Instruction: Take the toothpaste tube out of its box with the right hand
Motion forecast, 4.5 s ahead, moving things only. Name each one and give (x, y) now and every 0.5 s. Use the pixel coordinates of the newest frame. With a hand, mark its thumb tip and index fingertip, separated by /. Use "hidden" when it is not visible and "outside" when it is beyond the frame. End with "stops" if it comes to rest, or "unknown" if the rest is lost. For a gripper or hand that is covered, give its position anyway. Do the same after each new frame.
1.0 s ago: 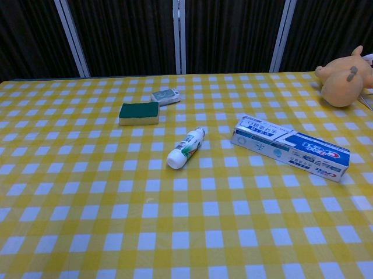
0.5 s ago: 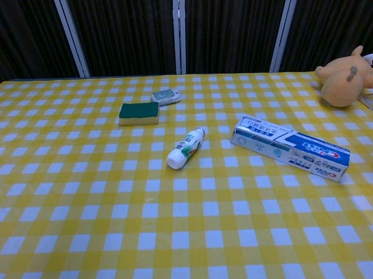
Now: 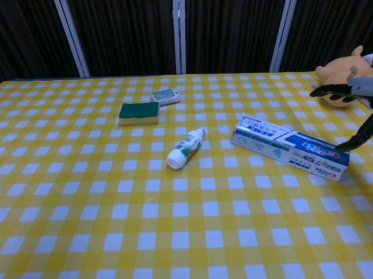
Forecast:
blue and white toothpaste box: (290, 148) (291, 148) (294, 146) (310, 125) (319, 94) (312, 62) (315, 38) (326, 2) (328, 71) (303, 131)
blue toothpaste tube with white cap: hidden hidden hidden hidden hidden (270, 102) (272, 100) (266, 94) (272, 106) (274, 108)
right robot hand: (336, 149)/(311, 95) (290, 159)/(276, 114) (285, 159)/(279, 123) (302, 141)/(284, 103) (334, 103)/(292, 77) (330, 70)/(281, 55) (330, 47)/(282, 38) outside (344, 88)/(307, 47) (341, 123)/(292, 69)

